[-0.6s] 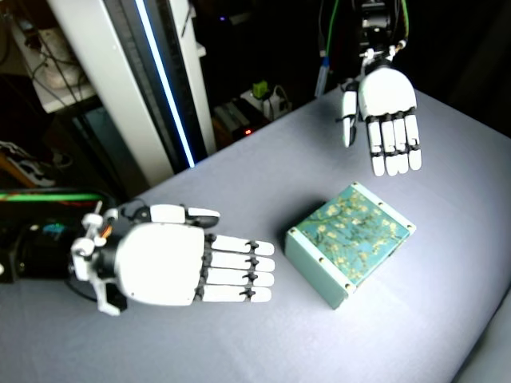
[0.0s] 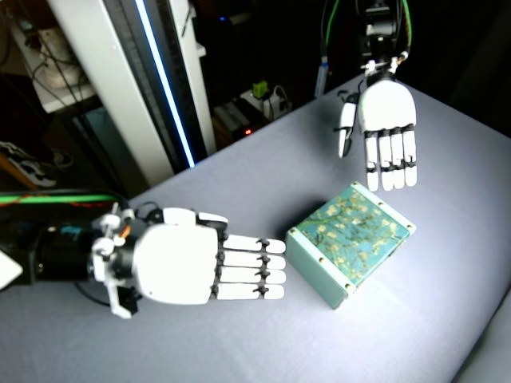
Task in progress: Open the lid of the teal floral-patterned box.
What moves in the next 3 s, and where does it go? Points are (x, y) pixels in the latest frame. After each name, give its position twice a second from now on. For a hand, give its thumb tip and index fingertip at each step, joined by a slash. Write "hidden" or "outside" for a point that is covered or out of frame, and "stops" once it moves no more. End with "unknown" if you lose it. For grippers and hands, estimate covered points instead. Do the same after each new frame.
teal floral-patterned box with hinged lid: (349, 243) (350, 243) (350, 243) (358, 241) (363, 240) stops
left robot hand: (226, 223)/(283, 247) (231, 219)/(287, 243) (236, 215)/(291, 239) (251, 208)/(313, 239) (268, 207)/(337, 245) (291, 226)/(365, 277) (291, 245)/(366, 298)
right robot hand: (342, 156)/(373, 189) (340, 160)/(372, 194) (339, 164)/(370, 198) (347, 160)/(398, 191) (358, 160)/(425, 188) (383, 167)/(453, 192) (398, 160)/(472, 183)

